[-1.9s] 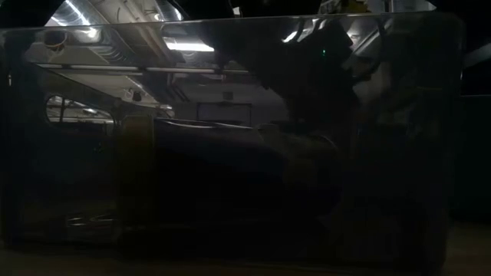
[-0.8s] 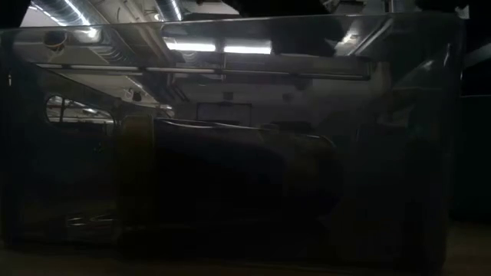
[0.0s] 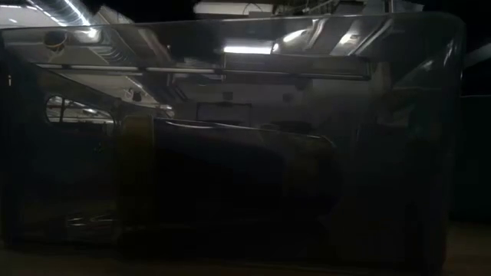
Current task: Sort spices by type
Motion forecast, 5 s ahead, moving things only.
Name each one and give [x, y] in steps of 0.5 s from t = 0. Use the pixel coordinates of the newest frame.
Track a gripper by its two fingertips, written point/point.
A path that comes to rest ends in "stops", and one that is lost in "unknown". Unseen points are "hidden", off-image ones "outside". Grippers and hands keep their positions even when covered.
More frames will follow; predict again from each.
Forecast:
robot's left gripper: [222, 55]/[222, 44] [195, 66]/[194, 53] stops
robot's right gripper: outside/[412, 32] outside outside outside outside outside outside outside outside outside outside

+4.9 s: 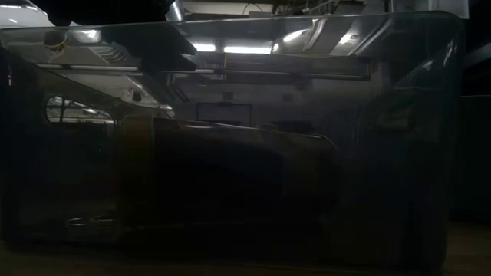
dark spice jar: hidden hidden hidden hidden hidden hidden hidden hidden [386, 30] [304, 42] [259, 38]
robot's right gripper: outside outside outside outside outside outside outside outside outside [304, 22]/[304, 22] [270, 17]/[270, 17]

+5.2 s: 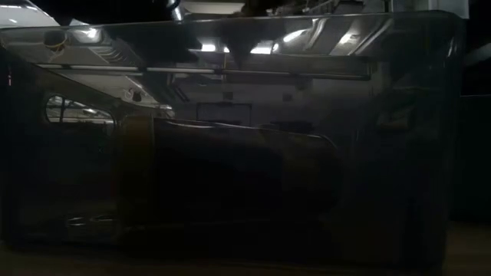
dark spice jar: [242, 32] [224, 11] [215, 3] [213, 3] [212, 3] [208, 9] [203, 25] [218, 51] [212, 71] [192, 86] [173, 101]
robot's left gripper: [199, 59]/[200, 48] [207, 21]/[210, 8] outside [211, 6]/outside [212, 3]/[212, 3] [211, 4]/[211, 4] [200, 31]/[200, 31] [211, 46]/[211, 46] [210, 65]/[210, 65] [164, 93]/[164, 93] [153, 127]/[153, 127]
robot's right gripper: [258, 3]/[258, 3] outside outside outside outside outside outside outside [371, 11]/[368, 22] [389, 48]/[385, 57] [388, 74]/[385, 83]

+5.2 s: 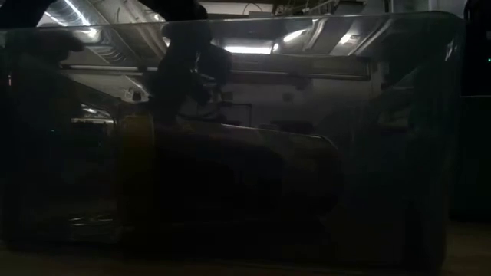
robot's left gripper: [153, 135]/[153, 135] [163, 138]/[163, 138] [165, 144]/[163, 144] [161, 127]/[159, 126] [171, 79]/[171, 77] [150, 42]/[150, 37] [139, 71]/[139, 67] [129, 75]/[127, 70] [134, 83]/[133, 78] [133, 79]/[130, 73] [133, 76]/[129, 71]

